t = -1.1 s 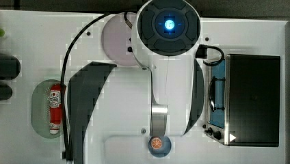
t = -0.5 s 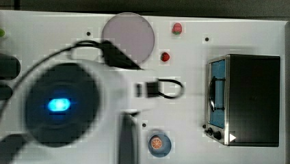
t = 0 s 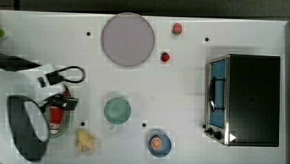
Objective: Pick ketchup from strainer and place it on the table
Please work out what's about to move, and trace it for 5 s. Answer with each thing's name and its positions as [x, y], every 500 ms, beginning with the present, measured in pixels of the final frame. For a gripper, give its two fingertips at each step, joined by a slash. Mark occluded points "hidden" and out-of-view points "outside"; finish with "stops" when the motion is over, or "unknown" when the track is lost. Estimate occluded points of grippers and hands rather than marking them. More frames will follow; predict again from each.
red ketchup bottle: [57, 108] [57, 108] [57, 108] [57, 108] [57, 108] [52, 106] [52, 104] [57, 88] [101, 79] hidden hidden
gripper: [71, 101]/[44, 91] [48, 115]/[23, 112] [51, 110]/[27, 111] [58, 115]/[37, 116] [67, 112]/[48, 112] [60, 106]/[46, 106] [57, 109]/[43, 107] [56, 94]/[39, 89] [104, 81]/[90, 73] [161, 91]/[151, 79] [165, 101]/[155, 88]

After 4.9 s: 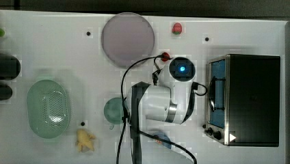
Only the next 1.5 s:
gripper: [167, 96]/[158, 84] [159, 111]/[146, 96] [164, 75]/[146, 55] [159, 80]/[136, 55]

